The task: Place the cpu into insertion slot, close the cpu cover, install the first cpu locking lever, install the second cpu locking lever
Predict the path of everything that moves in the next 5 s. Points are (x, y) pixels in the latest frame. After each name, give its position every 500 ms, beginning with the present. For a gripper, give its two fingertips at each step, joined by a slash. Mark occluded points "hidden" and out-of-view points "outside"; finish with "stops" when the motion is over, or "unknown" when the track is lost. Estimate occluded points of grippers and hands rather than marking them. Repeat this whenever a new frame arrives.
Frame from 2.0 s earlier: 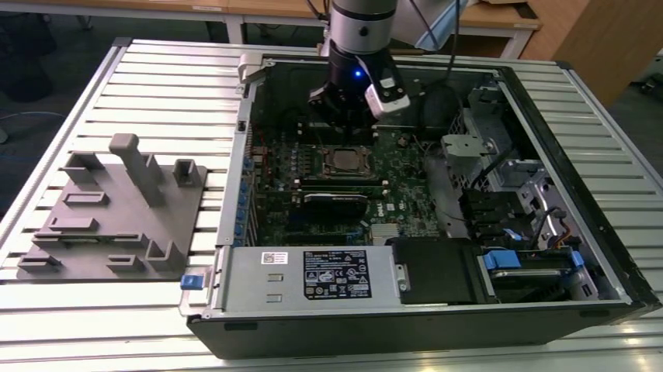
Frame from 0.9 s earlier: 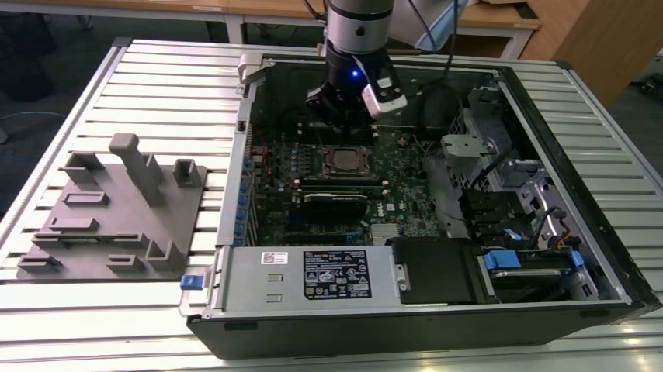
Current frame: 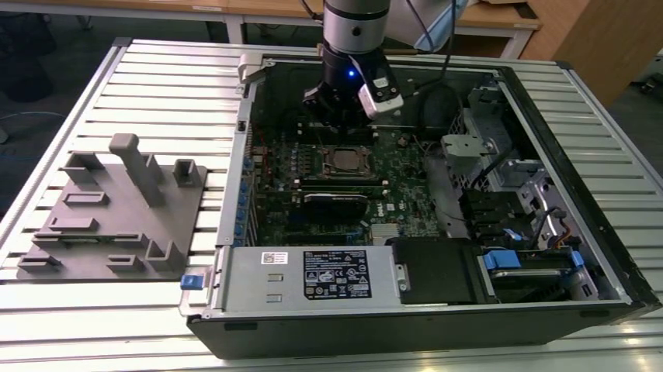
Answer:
gripper: (341, 144)/(341, 144) (340, 144)/(340, 144) (336, 144)/(335, 144) (330, 144)/(330, 144) (327, 144)/(326, 144) (326, 144)/(325, 143) stops

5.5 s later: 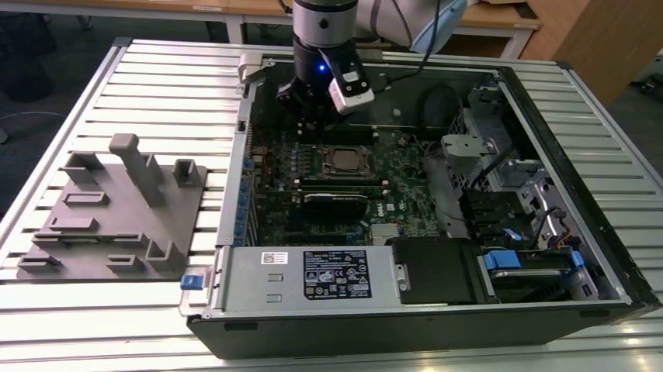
gripper: (319, 141)/(319, 141) (319, 140)/(319, 140) (319, 139)/(319, 139) (319, 139)/(319, 139) (317, 139)/(316, 139) (313, 138)/(313, 138) (312, 138)/(311, 138) (310, 138)/(310, 138) (308, 138)/(308, 138) stops

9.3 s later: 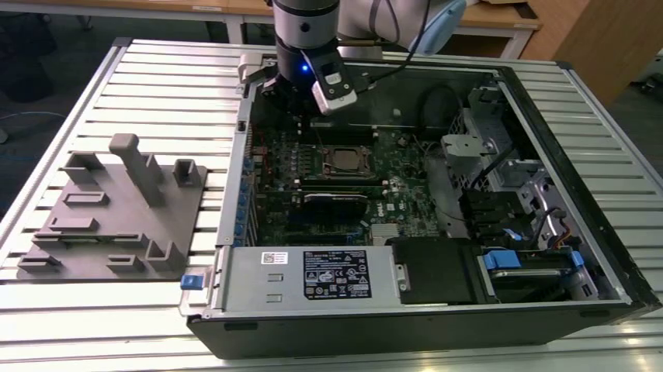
metal CPU locking lever: (316, 135) (316, 135) (316, 135) (316, 135) (316, 135) (316, 135) (316, 135) (316, 135) (320, 133) (327, 133) (341, 136)
gripper: (306, 131)/(306, 131) (306, 130)/(305, 130) (306, 128)/(305, 128) (306, 127)/(305, 127) (305, 126)/(305, 126) (305, 124)/(305, 124) (305, 123)/(305, 123) (305, 123)/(305, 123) (308, 123)/(307, 123) (317, 123)/(316, 123) (326, 123)/(326, 123)

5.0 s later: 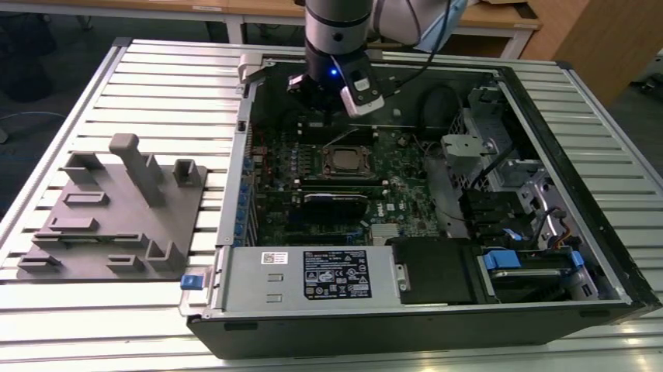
gripper: (326, 123)/(326, 123) (332, 123)/(332, 123) (333, 124)/(332, 124) (332, 127)/(332, 127) (335, 128)/(334, 128) (339, 129)/(339, 129) (341, 131)/(341, 131) stops

